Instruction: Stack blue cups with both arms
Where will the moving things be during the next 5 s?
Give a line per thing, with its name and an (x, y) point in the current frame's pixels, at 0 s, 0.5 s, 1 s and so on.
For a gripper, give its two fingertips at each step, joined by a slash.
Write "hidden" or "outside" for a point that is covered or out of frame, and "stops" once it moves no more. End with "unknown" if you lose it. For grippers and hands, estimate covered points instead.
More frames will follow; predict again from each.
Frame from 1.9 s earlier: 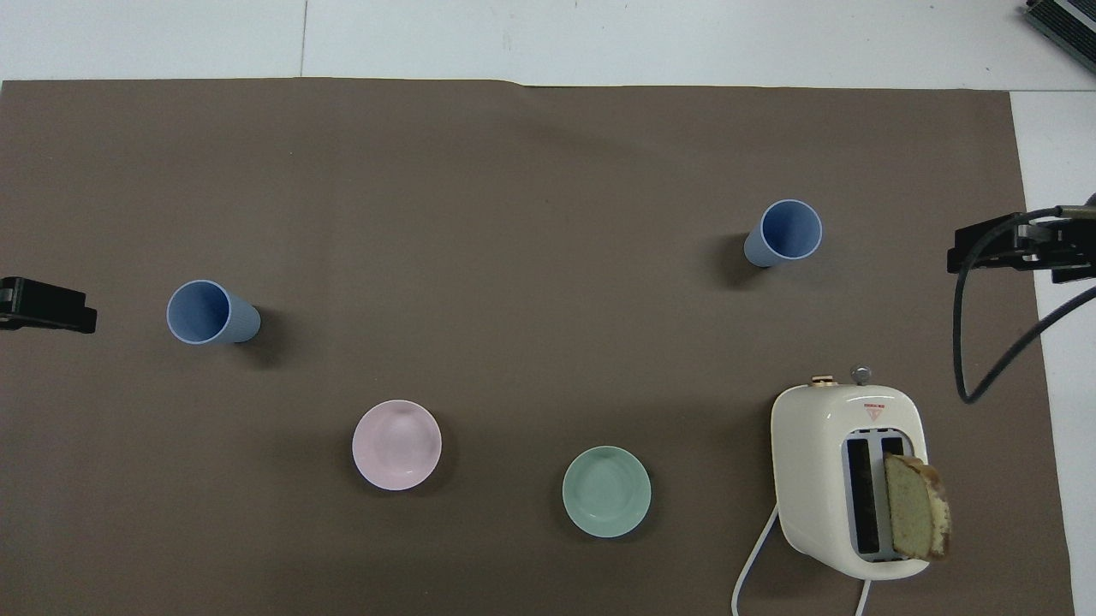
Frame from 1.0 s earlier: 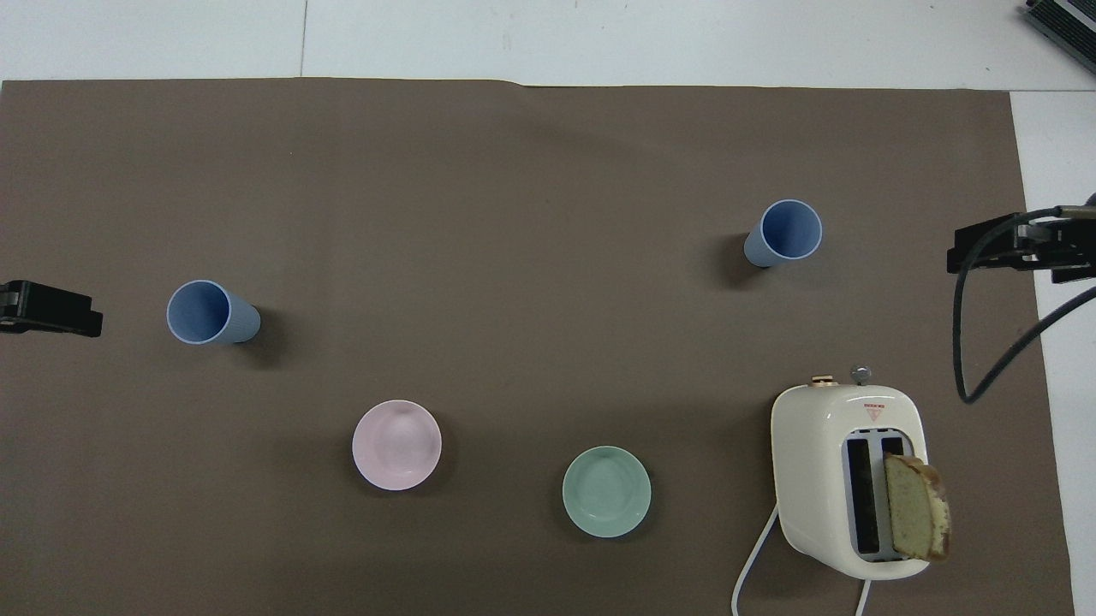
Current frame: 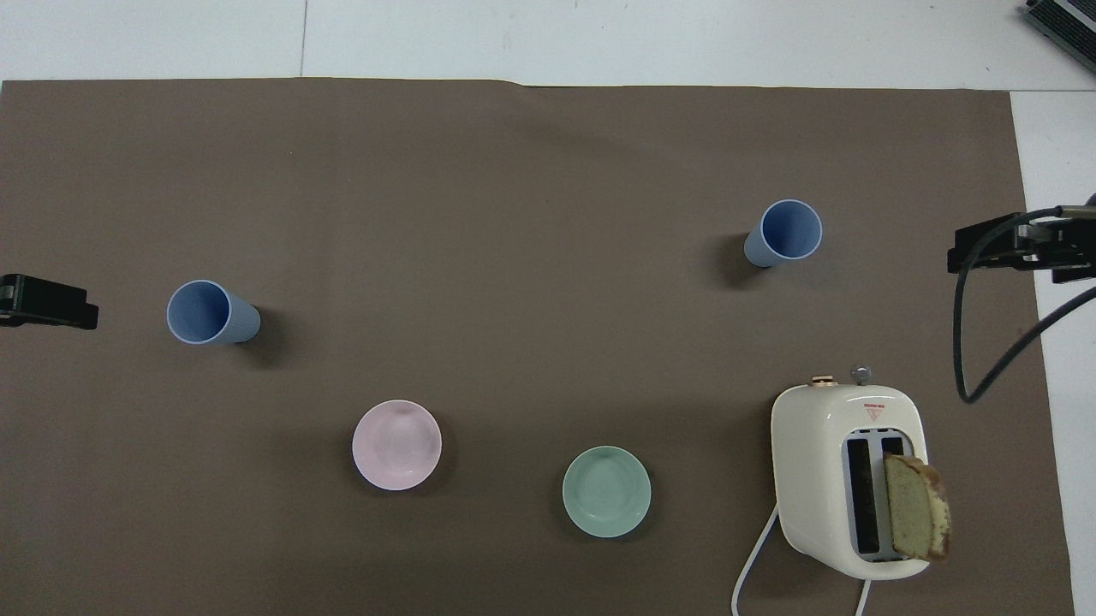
blue cup: (212, 313) (212, 313) (212, 313) (212, 313) (212, 313) (212, 313) (212, 312) (211, 300) (220, 258) (365, 257) (485, 273)
robot's left gripper: (83, 314)/outside (99, 286)/(9, 294) (118, 281)/(36, 296) (161, 294)/(89, 313) (186, 312)/(120, 333) (198, 309)/(138, 331) (189, 317)/(174, 323) (181, 309)/(177, 310) (180, 266)/(176, 268) (342, 271)/(339, 273) (462, 283)/(459, 285)

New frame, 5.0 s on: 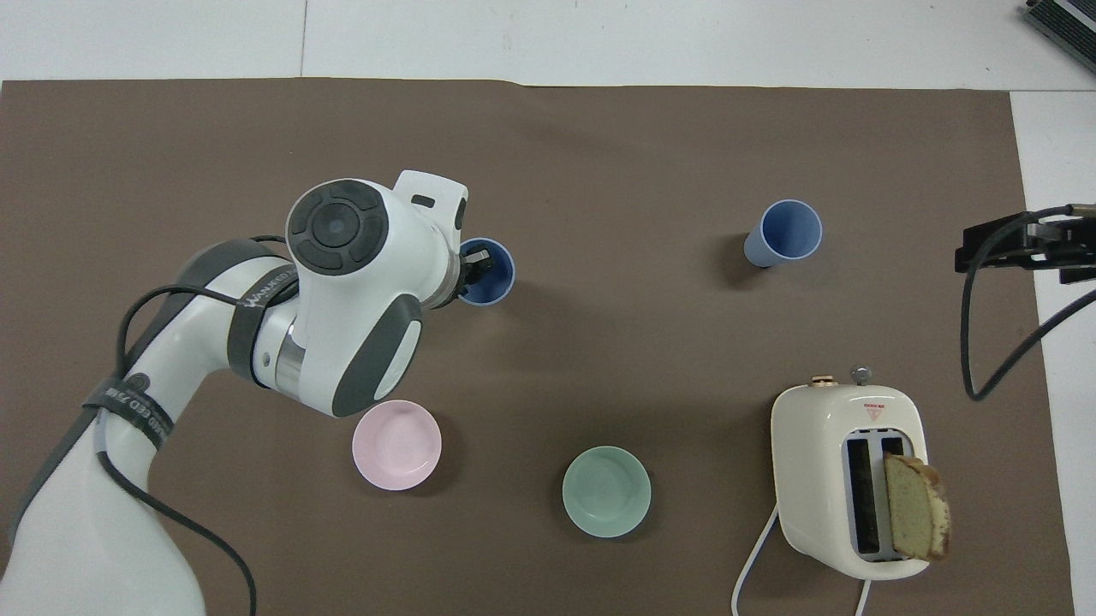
blue cup: (483, 272) (511, 279) stops
robot's left gripper: (457, 283)/(454, 284) (488, 287)/(485, 288) (496, 289)/(493, 291) (508, 282)/(478, 296) (462, 244)/(400, 275) (341, 237)/(271, 262) (249, 250)/(174, 265) (183, 267)/(101, 273) (135, 274)/(42, 280) (101, 281)/outside (104, 283)/(1, 288)
robot's right gripper: (1061, 270)/(962, 260) (1070, 271)/(971, 259) (1070, 274)/(971, 263) (1076, 278)/(976, 267) (1076, 278)/(976, 267) (1077, 278)/(977, 267) (1079, 284)/(979, 272) (1038, 254)/(945, 244) (946, 206)/(869, 201) (868, 200)/(801, 199) (835, 234)/(776, 234)

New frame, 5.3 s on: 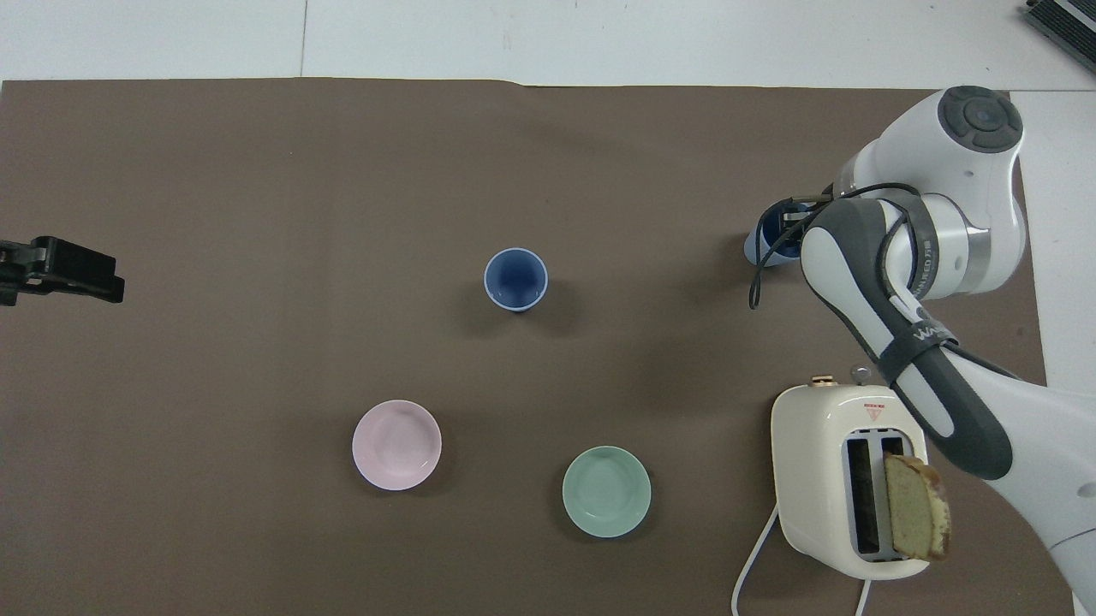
blue cup: (783, 234) (778, 227) (719, 231) (594, 267) (526, 278) (512, 279) stops
robot's right gripper: (820, 238)/(785, 237) (802, 233)/(799, 233) (760, 226)/(756, 226) (623, 275)/(619, 275) (544, 280)/(541, 280) (548, 281)/(545, 281) (549, 282)/(546, 282) (549, 278)/(543, 278) (565, 280)/(519, 277) (702, 243)/(625, 229) (977, 241)/(876, 227)

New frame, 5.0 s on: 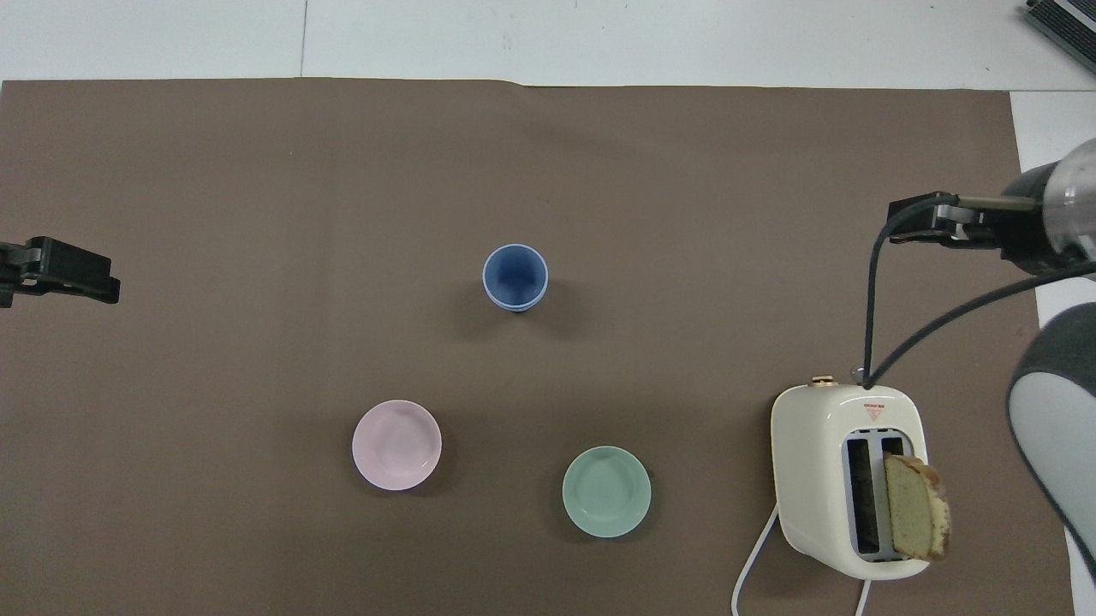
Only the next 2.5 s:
robot's right gripper: (992, 243)/(890, 229) (1076, 284)/(968, 273) (1078, 297)/(971, 286) (1056, 290)/(947, 288) stops

